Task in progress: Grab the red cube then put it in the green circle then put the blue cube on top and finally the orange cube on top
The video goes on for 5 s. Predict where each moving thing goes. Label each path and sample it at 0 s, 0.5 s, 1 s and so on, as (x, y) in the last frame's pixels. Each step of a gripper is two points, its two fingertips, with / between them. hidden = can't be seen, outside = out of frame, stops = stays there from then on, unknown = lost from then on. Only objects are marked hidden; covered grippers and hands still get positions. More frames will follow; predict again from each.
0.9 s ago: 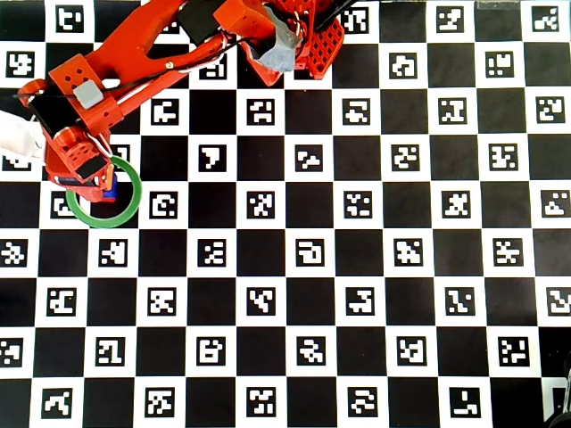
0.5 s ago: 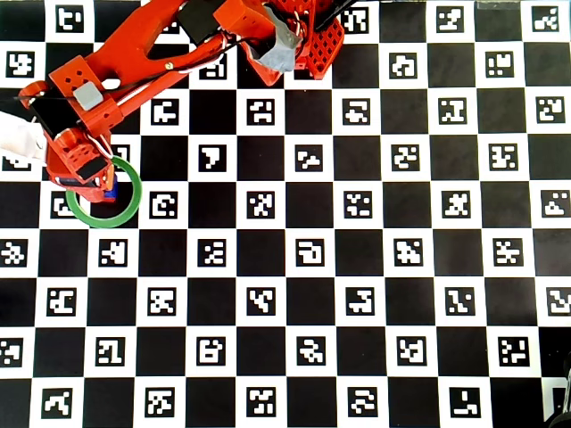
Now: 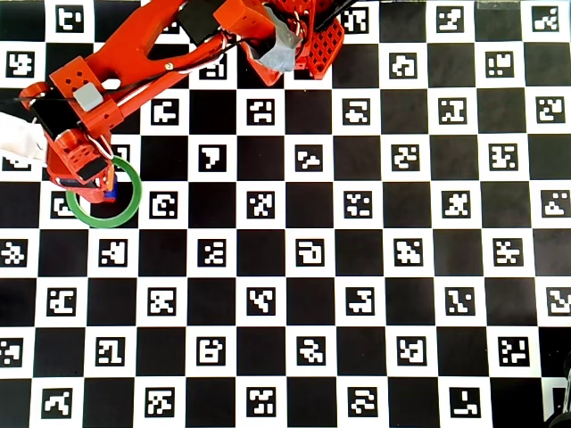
red robot gripper: (99, 194)/(103, 168) (97, 213)/(103, 168) (97, 220)/(103, 168) (96, 215)/(102, 163) (154, 196)/(155, 166) (214, 187)/(209, 173) (260, 193)/(252, 190) (273, 191)/(265, 190) (280, 177)/(273, 176) (284, 163)/(277, 162) (291, 166)/(283, 166)

